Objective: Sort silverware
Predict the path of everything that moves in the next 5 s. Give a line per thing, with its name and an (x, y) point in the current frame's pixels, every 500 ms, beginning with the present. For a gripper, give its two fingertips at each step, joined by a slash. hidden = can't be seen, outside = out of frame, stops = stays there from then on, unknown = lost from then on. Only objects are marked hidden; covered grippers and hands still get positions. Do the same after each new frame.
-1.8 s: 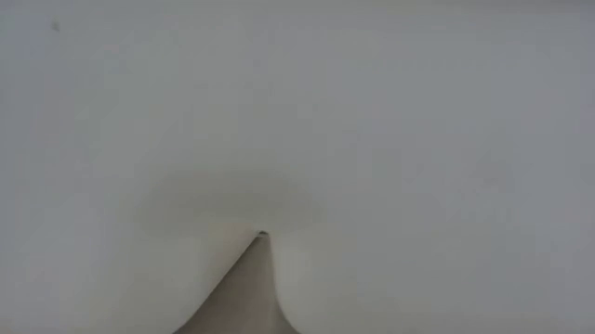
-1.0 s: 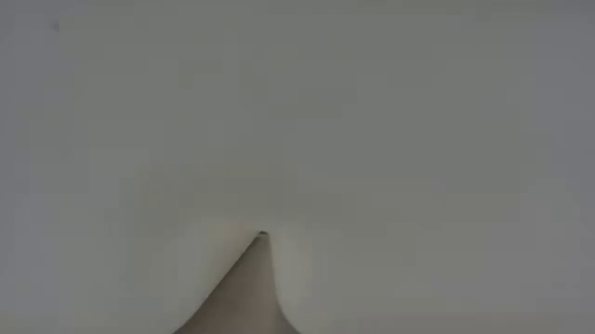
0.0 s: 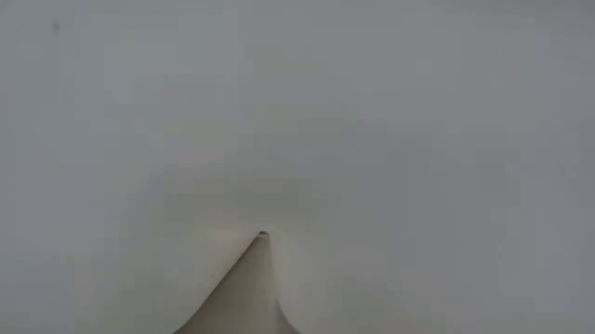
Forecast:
robot gripper: (263, 235)/(263, 232) (263, 235)/(263, 232) (263, 235)/(263, 232) (263, 238)/(263, 233) (263, 237)/(263, 234) (260, 248)/(260, 245) (259, 250)/(259, 247) (263, 235)/(263, 232) stops

